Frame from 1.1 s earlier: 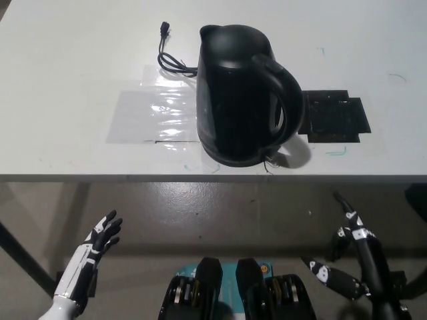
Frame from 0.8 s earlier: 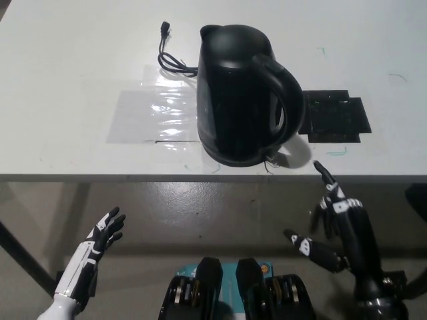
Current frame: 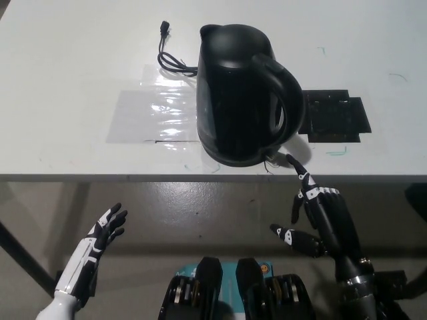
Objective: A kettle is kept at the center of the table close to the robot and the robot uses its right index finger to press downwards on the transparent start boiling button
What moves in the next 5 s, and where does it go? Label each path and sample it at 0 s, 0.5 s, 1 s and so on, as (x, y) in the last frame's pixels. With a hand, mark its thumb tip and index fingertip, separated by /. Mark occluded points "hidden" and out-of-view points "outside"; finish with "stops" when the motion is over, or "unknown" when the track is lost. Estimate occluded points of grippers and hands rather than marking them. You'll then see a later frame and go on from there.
right robot hand: (272, 227)/(288, 157) (269, 223)/(281, 153) (266, 216)/(276, 151) (266, 217)/(271, 153) (266, 216)/(270, 153) (268, 218)/(270, 153) (268, 217)/(272, 153) (267, 215)/(272, 152) (264, 214)/(273, 147) (259, 211)/(276, 133) (294, 230)/(326, 151)

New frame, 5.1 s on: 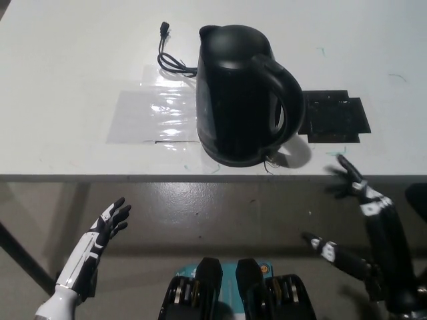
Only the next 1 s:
right robot hand: (304, 235)/(339, 157) (337, 257)/(377, 186) (334, 261)/(378, 197)

